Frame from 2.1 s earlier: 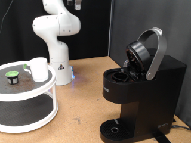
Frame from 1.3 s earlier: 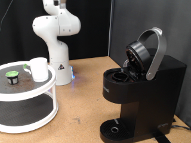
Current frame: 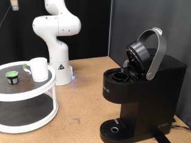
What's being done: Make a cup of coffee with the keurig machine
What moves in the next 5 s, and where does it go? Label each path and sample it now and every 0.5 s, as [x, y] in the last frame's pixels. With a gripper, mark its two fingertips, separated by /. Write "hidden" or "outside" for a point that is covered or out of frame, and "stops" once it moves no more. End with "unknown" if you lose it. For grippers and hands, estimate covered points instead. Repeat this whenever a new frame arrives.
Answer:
robot gripper: [16, 9]/[15, 6] [15, 10]/[9, 6] [18, 12]/[7, 10] [22, 15]/[5, 13] [16, 28]/[0, 25] [14, 46]/[0, 40] [16, 54]/[0, 48] [16, 69]/[0, 63] [19, 77]/[1, 69] [19, 77]/[5, 71] [19, 75]/[8, 71]

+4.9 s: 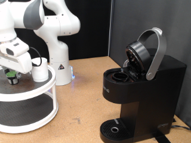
black coffee pod with green top: [13, 78] [15, 70] [18, 62] [20, 55] [28, 53] [45, 46] [58, 42] [78, 31] [85, 31] [97, 31] [108, 31]
robot gripper: [19, 77]/[7, 72] [20, 68]/[10, 65] [21, 60]/[13, 58] [23, 51]/[16, 51] [28, 48]/[24, 49] [42, 42]/[40, 43] [55, 37]/[53, 39] [75, 28]/[73, 29] [83, 29]/[80, 29] [96, 29]/[91, 29] [109, 29]/[103, 29]

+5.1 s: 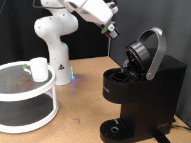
black coffee pod with green top: [111, 31] [113, 43] [116, 56] [118, 68] [120, 74] [120, 77] stops
robot gripper: [112, 29]/[105, 29] [115, 41]/[108, 40] [118, 54]/[112, 51] [121, 67]/[115, 63] [121, 72]/[116, 68] [122, 72]/[115, 66] [122, 67]/[112, 60] [120, 54]/[110, 49] [120, 28]/[109, 28] [125, 14]/[114, 17] [148, 2]/[134, 8]

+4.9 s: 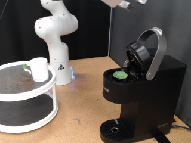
black Keurig lid with silver handle: [146, 54] [146, 54] [146, 54] [146, 54] [146, 54] [144, 54] [137, 56] [130, 64] [127, 69] [127, 71] [127, 71]
robot gripper: [144, 1]/[131, 8] [165, 5]/[148, 10] [179, 13]/[162, 16] [181, 22]/[168, 23] [175, 29]/[170, 30] [166, 32]/[162, 32] [150, 35]/[147, 34] [131, 48]/[128, 48] [119, 60]/[116, 59] [116, 61]/[113, 60] [118, 57]/[116, 56]

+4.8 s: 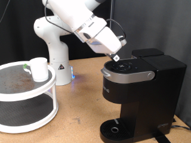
robot gripper: [117, 59]/[114, 58] [119, 54]/[118, 53] [101, 50]/[100, 49] [91, 49]/[90, 47] [82, 43]/[82, 42] [73, 36]/[74, 35] [64, 32]/[66, 31] [54, 31]/[55, 29] [38, 29]/[40, 27] [24, 31]/[27, 28] [20, 40]/[24, 37]

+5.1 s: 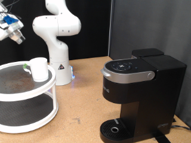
white mug with green-marked handle: [38, 70] [38, 70] [38, 70] [38, 70] [39, 69] [39, 69] [38, 69] [38, 69] [38, 69] [39, 67] [41, 63]
robot gripper: [20, 43]/[24, 39] [23, 54]/[28, 48] [26, 65]/[31, 57] [28, 72]/[34, 62] [29, 72]/[35, 62] [29, 69]/[34, 59] [25, 65]/[30, 57] [23, 66]/[30, 58] [24, 65]/[30, 59] [26, 62]/[29, 59] [28, 58]/[30, 56]

